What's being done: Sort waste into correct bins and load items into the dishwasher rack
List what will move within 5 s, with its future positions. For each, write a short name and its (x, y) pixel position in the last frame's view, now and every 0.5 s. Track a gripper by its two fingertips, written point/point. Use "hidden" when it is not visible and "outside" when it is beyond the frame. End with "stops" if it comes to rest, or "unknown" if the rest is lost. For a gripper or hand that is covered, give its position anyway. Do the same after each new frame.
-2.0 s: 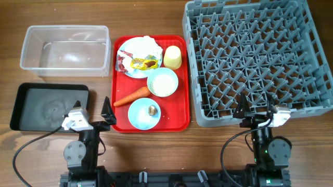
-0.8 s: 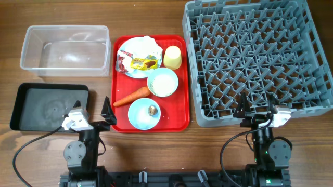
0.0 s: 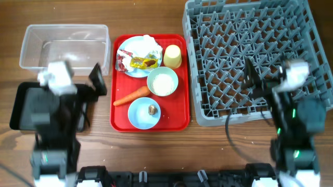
green bowl: (162, 82) (162, 82) (162, 82) (159, 81) (140, 75) (85, 97) (65, 102) (61, 97) (60, 90) (60, 87) hidden
white rice: (163, 84) (163, 84) (163, 84) hidden (137, 77) (84, 99) (65, 105) (64, 109) (65, 114) stops
robot's left gripper: (67, 68)/(99, 64) (155, 67)/(178, 76) (173, 88)/(180, 93) (174, 89)/(174, 90) (165, 75)/(165, 75) (92, 82)/(92, 82) (66, 95)/(66, 95) (56, 89)/(56, 89) (52, 87)/(52, 87) (52, 86)/(52, 86) (155, 55)/(155, 55)
robot's right gripper: (246, 58)/(279, 54) (230, 46)/(257, 44) (232, 54)/(251, 52) (233, 54)/(250, 53) (233, 54)/(250, 52) (234, 51)/(251, 50) stops

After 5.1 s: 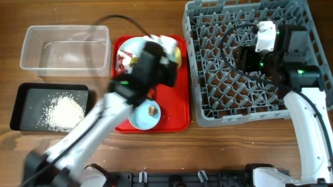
green bowl: hidden (166, 83) (167, 83) (167, 83) (167, 83) (167, 83) (167, 83) (167, 83) (167, 83) (171, 79) (173, 77)
blue bowl: (144, 114) (144, 114) (144, 114) hidden (124, 94) (73, 105) (62, 101) (63, 89) (114, 85) (154, 101) (159, 111)
brown food scrap: (152, 110) hidden hidden hidden hidden (62, 115) (66, 112) (71, 106) stops
robot's left gripper: (173, 62)/(173, 62) (174, 81)/(190, 88) (159, 103)/(173, 110) (155, 120)/(161, 124) (153, 106)/(153, 106) (76, 92)/(76, 92) (69, 91)/(69, 91) (64, 84)/(64, 84) (117, 74)/(117, 74) (172, 116)/(172, 116) (144, 95)/(161, 99)

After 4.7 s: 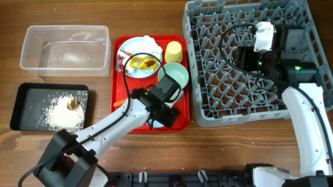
carrot: (133, 98) (133, 98) (120, 98) (93, 101) (73, 112) (61, 121) (61, 121) (61, 121) hidden (61, 121) (61, 121)
small crumpled napkin: (126, 60) hidden hidden (126, 60) (126, 60) (126, 60) hidden hidden (126, 49) (93, 54) (71, 58)
robot's left gripper: (164, 113)/(175, 119) (128, 90)/(146, 92) (135, 97)/(138, 98) (93, 96)/(97, 94) (57, 122)/(63, 113) (69, 68)/(88, 58) (126, 52)/(144, 52) (130, 65)/(141, 64) (133, 65)/(134, 65) (79, 41)/(82, 40) (79, 40)/(103, 32)

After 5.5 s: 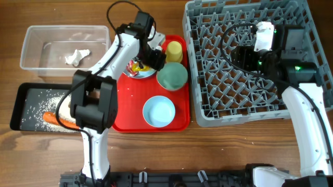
green bowl: (172, 76) (167, 70) stops
large crumpled napkin: hidden hidden hidden (142, 49) (142, 49) (129, 28) (81, 63) stops
yellow wrapper: (143, 65) (145, 62) (117, 52) (68, 44) (58, 48) (58, 48) hidden hidden (57, 48) (56, 48) hidden
red wrapper: (129, 66) (129, 64) (129, 63) (128, 62) (128, 62) (128, 62) (128, 62) (128, 63) (128, 64) hidden (55, 64)
robot's left gripper: (147, 59)/(163, 66) (152, 62)/(154, 62) (142, 51)/(142, 51) (67, 44)/(90, 35) (133, 44)/(150, 45) (121, 21)/(121, 21) (74, 44)/(100, 39) (127, 64)/(144, 65) (135, 70)/(136, 70) (69, 47)/(77, 44) (119, 44)/(142, 39)

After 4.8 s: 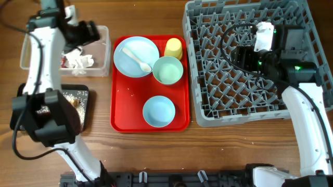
green bowl: (168, 70) (168, 70) (168, 70) (170, 71) (172, 71) (170, 73) (166, 77) hidden (231, 16) (228, 14) (229, 11)
robot's left gripper: (79, 44)/(102, 36) (129, 54)/(152, 47) (69, 48)/(93, 32) (71, 53)/(95, 38) stops
robot's right gripper: (232, 53)/(252, 52) (231, 51)/(250, 50) (160, 75)/(175, 67) (165, 82)/(178, 79) (161, 75)/(173, 69) (174, 80)/(186, 80) (178, 83)/(178, 83) outside (239, 7)/(239, 7) (234, 10)/(235, 10) (238, 7)/(238, 7)

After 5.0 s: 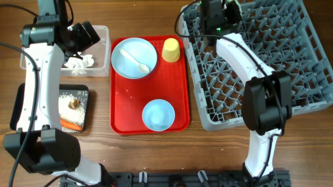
green bowl: (229, 11) hidden (210, 36) (210, 36) (210, 36) hidden (210, 36) stops
blue bowl: (158, 115) (158, 115) (158, 115) (159, 109) (188, 82) (244, 45) (236, 50) hidden (220, 76) (220, 76) hidden
robot's left gripper: (71, 52)/(95, 37) (71, 52)/(95, 37) (71, 52)/(95, 38) (71, 52)/(95, 37) (71, 52)/(95, 37) (71, 52)/(95, 37) (71, 52)/(95, 37) (71, 52)/(95, 38) (71, 52)/(95, 38) (71, 52)/(95, 38) (77, 47)/(100, 33)
robot's right gripper: (238, 7)/(238, 7) (216, 24)/(232, 14) (166, 64)/(182, 42) (165, 116)/(173, 109) (207, 43)/(207, 43) (256, 48)/(256, 48) (235, 61)/(242, 60) (165, 44)/(191, 36) (155, 42)/(175, 34) (161, 48)/(179, 41) (166, 52)/(181, 46)

